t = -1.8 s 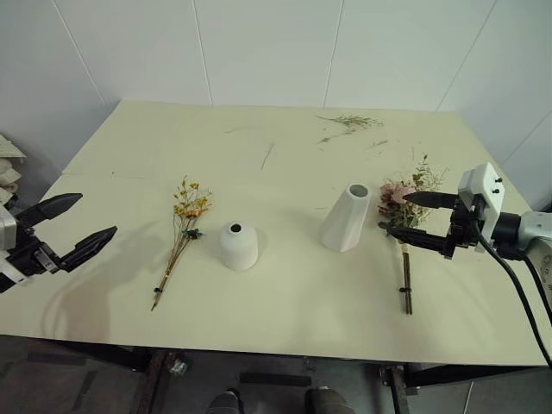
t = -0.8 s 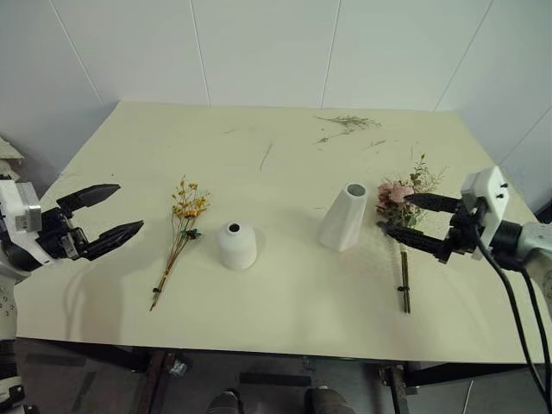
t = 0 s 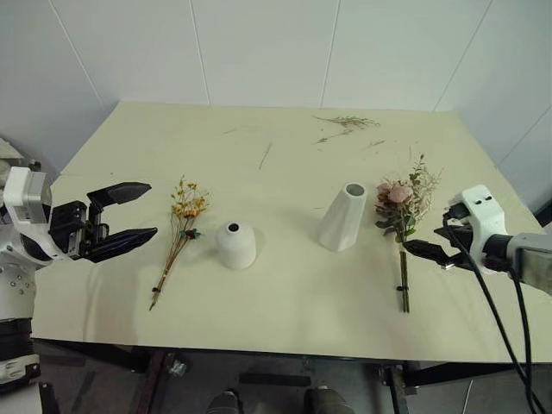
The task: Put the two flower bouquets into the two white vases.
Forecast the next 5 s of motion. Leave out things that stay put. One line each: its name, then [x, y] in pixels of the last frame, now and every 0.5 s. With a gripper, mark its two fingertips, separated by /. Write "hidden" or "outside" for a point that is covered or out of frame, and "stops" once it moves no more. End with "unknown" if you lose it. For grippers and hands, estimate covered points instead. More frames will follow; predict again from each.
pink rose bouquet: [407, 217] [407, 217] [407, 217] [428, 145] [393, 63] [376, 37] [372, 35] [369, 39] [367, 56] [369, 72] [375, 76]
left gripper: [152, 186]/[158, 229] [157, 192]/[158, 235] [151, 191]/[154, 235] [154, 187]/[156, 231] [162, 186]/[163, 231] [165, 168]/[167, 212] [165, 156]/[169, 198] [165, 150]/[169, 191] [165, 144]/[169, 185] [165, 141]/[168, 183] [163, 138]/[166, 181]
right gripper: [434, 230]/[403, 244] [406, 223]/[382, 256] [400, 223]/[391, 249] [428, 174]/[420, 179] [393, 100]/[378, 101] [374, 84]/[356, 85] [371, 87]/[352, 88] [367, 94]/[346, 94] [362, 112]/[342, 112] [361, 128]/[342, 127] [365, 131]/[346, 130]

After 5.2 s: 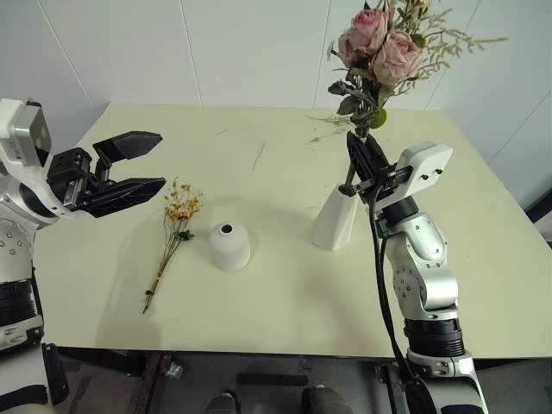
pink rose bouquet: [378, 78] [373, 75] [378, 68] [372, 85] [372, 96] [365, 105] [356, 120] [355, 150] [363, 148] [367, 148] [371, 149]
left gripper: [162, 137]/[166, 180] [162, 137]/[166, 180] [163, 137]/[166, 179] [164, 138]/[167, 179] [164, 141]/[168, 181] [166, 142]/[170, 182] [168, 142]/[172, 183] [172, 144]/[176, 184] [171, 145]/[178, 183] [164, 154]/[181, 185] [141, 207]/[172, 222]
right gripper: [367, 133]/[348, 131] [365, 133]/[346, 131] [370, 127]/[351, 125] [364, 140]/[347, 139] [364, 149]/[346, 148] [360, 155]/[342, 156] [357, 160]/[336, 167] [363, 158]/[327, 182] [368, 174]/[336, 204] [372, 219]/[356, 260] [358, 224]/[357, 279]

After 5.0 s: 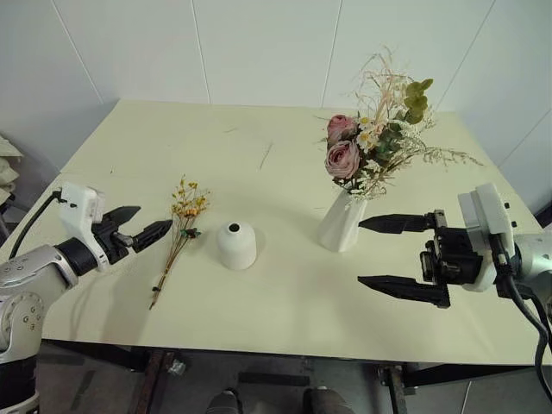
yellow dried flower bouquet: [179, 235] [179, 235] [179, 235] [184, 180] [186, 94] [179, 67] [199, 96] [219, 107] [229, 116] [236, 124] [236, 131]
left gripper: [141, 207]/[172, 222] [154, 234]/[184, 244] [172, 247]/[191, 254] [183, 207]/[187, 210] [194, 140]/[199, 144] [200, 117]/[206, 121] [219, 142]/[224, 146] [234, 153]/[239, 155] [241, 160]/[246, 163] [246, 166]/[251, 169] [244, 171]/[249, 174]
right gripper: [358, 224]/[357, 279] [357, 214]/[361, 270] [361, 214]/[362, 268] [364, 214]/[364, 268] [368, 213]/[364, 266] [373, 208]/[367, 263] [374, 209]/[366, 262] [374, 209]/[365, 262] [373, 210]/[363, 262] stops

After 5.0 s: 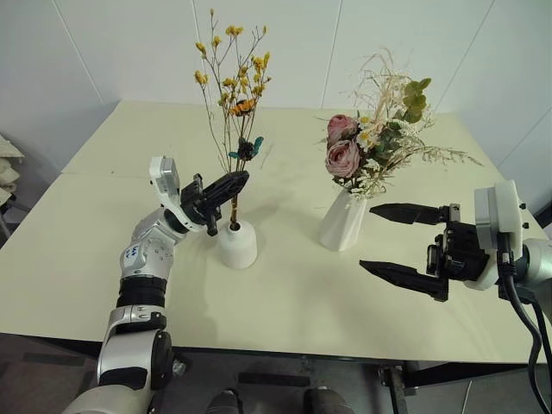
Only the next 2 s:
yellow dried flower bouquet: [236, 131] [240, 151] [241, 173] stops
left gripper: [244, 171]/[249, 174] [244, 178]/[250, 192] [242, 185]/[248, 213] [160, 173]/[171, 210] [105, 173]/[120, 213]
right gripper: [369, 210]/[359, 262] [369, 210]/[358, 261] [369, 209]/[358, 260] [397, 214]/[387, 258] [420, 213]/[411, 253]

